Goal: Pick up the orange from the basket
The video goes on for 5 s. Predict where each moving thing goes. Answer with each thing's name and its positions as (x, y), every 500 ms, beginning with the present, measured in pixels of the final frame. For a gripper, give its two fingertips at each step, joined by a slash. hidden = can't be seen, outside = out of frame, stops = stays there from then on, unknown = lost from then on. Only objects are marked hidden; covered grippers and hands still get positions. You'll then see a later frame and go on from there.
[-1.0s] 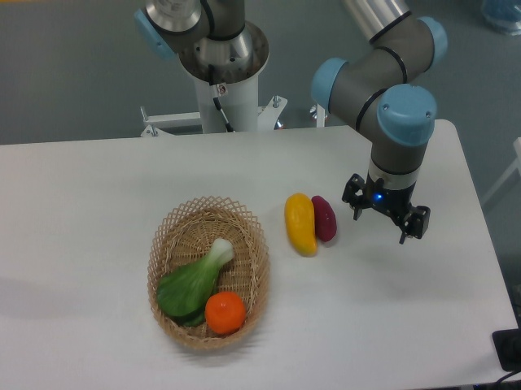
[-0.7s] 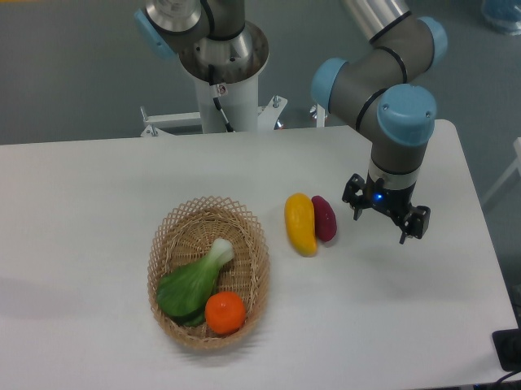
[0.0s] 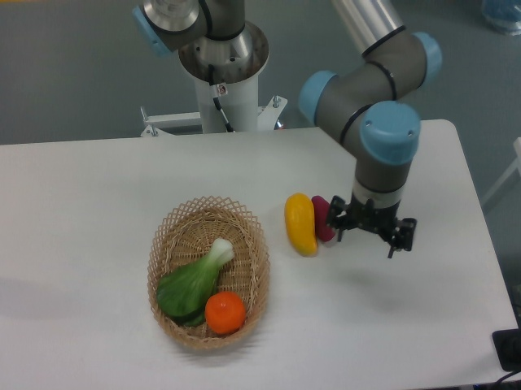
orange: (225, 313) (225, 313) (225, 313) (225, 313) (225, 313) (225, 313) (222, 318) (246, 306) (289, 288) (339, 270) (360, 261)
gripper: (391, 254)/(344, 239) (349, 269)/(302, 259) (302, 287)/(254, 280) (255, 296)/(208, 291) (249, 308)/(202, 305) (246, 310)/(201, 309) (238, 316)/(209, 315) (243, 315)/(213, 314) (307, 286)/(276, 282) (367, 270)/(336, 261) (384, 265)/(355, 253)

